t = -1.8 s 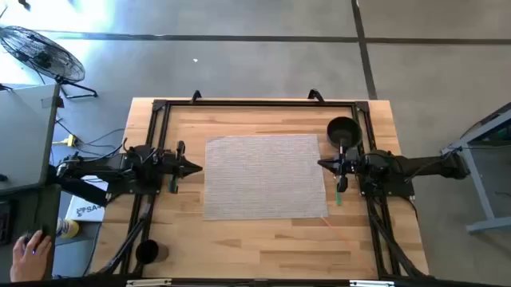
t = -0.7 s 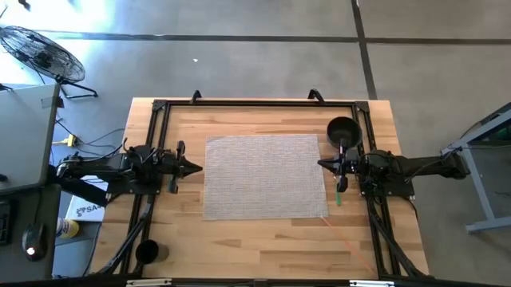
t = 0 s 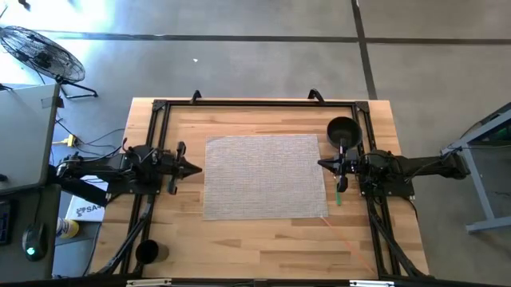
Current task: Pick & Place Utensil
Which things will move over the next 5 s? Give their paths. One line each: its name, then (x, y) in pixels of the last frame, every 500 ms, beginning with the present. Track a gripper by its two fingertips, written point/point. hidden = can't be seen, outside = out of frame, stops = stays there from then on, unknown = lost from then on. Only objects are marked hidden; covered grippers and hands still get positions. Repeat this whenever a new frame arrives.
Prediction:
black bowl: (344, 132) (344, 132) (344, 132) (344, 132) (344, 132) (344, 132) (344, 133) (340, 131) (310, 141) (277, 157) (264, 163)
robot's right gripper: (318, 163)/(318, 163) (318, 161)/(318, 161) (321, 161)/(321, 161) (320, 141)/(320, 141) (323, 135)/(329, 133) (324, 139)/(331, 137) (326, 139)/(329, 138) (327, 137)/(328, 137) (297, 150)/(297, 150) (263, 176)/(263, 176) (257, 181)/(257, 180)

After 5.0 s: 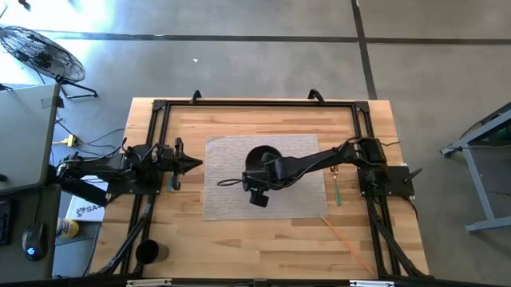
gold spoon with green handle: (336, 184) (336, 184) (336, 184) (336, 184) (336, 184) (336, 184) (336, 184) (336, 184) (335, 183) (329, 175) (299, 174)
robot's right gripper: (257, 181)/(257, 180) (258, 187)/(258, 184) (263, 174)/(267, 164) (310, 171)/(321, 165) (326, 181)/(338, 178) (333, 182)/(342, 181) (333, 183)/(337, 182) (334, 182)/(334, 182) (335, 182)/(336, 182) (333, 173)/(333, 173) (290, 170)/(290, 170)

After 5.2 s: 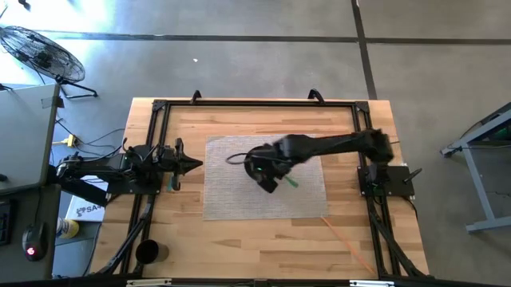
gold spoon with green handle: (281, 175) (271, 171) stops
robot's right gripper: (276, 170)/(276, 170) (266, 169)/(266, 169) (267, 167)/(268, 167) (264, 166)/(264, 166) (262, 166)/(263, 165) (261, 166)/(262, 165) (258, 167)/(259, 166) (261, 224)/(261, 224) (273, 243)/(273, 243) (266, 240)/(266, 240) (266, 245)/(266, 244)

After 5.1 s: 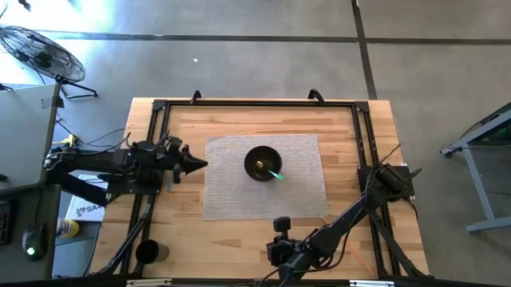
utensil with blue handle: (172, 171) (172, 171) (172, 171) (172, 171) (172, 171) (173, 171) (176, 171) (185, 168) (196, 165) (198, 164) (207, 156)
robot's left gripper: (208, 164)/(208, 164) (193, 166)/(193, 166) (176, 164)/(180, 166) (170, 158)/(178, 161) (169, 164)/(176, 166) (174, 166)/(176, 167) (177, 165)/(178, 166) (193, 161)/(193, 161) (200, 158)/(201, 158) (201, 159)/(201, 159) (206, 151)/(206, 151)
robot's right gripper: (267, 245)/(267, 245) (262, 242)/(262, 242) (260, 244)/(260, 244) (260, 245)/(260, 244) (260, 245)/(260, 244) (260, 244)/(260, 244) (268, 243)/(268, 243) (271, 244)/(271, 244) (274, 241)/(274, 240) (276, 243)/(276, 242) (298, 230)/(298, 230)

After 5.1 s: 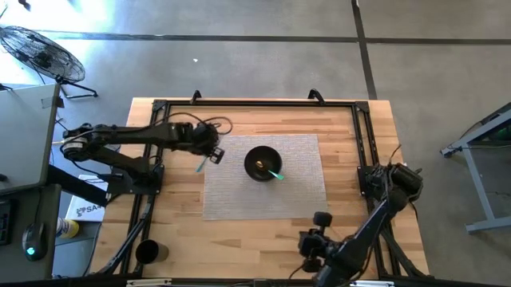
utensil with blue handle: (209, 154) (237, 161) (251, 167) (255, 169) stops
robot's left gripper: (213, 148)/(213, 148) (248, 158)/(248, 158) (255, 164)/(255, 164) (260, 163)/(260, 163) (262, 162)/(264, 164) (256, 158)/(259, 161) (223, 198)/(225, 203) (185, 241)/(191, 250) (155, 258)/(164, 268) (155, 255)/(165, 264) (154, 255)/(163, 263)
robot's right gripper: (300, 231)/(300, 231) (302, 232)/(302, 232) (303, 233)/(303, 233) (302, 234)/(303, 234) (302, 234)/(302, 234) (303, 235)/(303, 235) (299, 235)/(299, 235) (290, 242)/(291, 239) (288, 249)/(289, 243) stops

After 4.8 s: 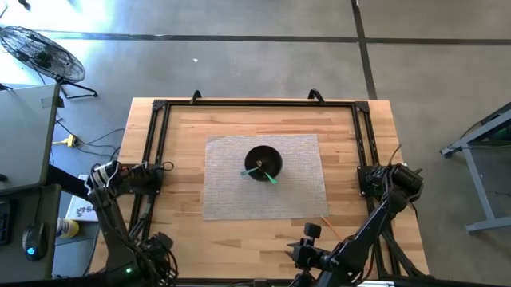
robot's left gripper: (151, 254)/(161, 262) (153, 255)/(163, 263) (157, 251)/(166, 260) (156, 250)/(165, 258) (157, 254)/(166, 262) (168, 246)/(176, 255) (189, 238)/(196, 248) (214, 228)/(219, 239) (181, 247)/(187, 262) (180, 233)/(189, 253) (194, 228)/(201, 247)

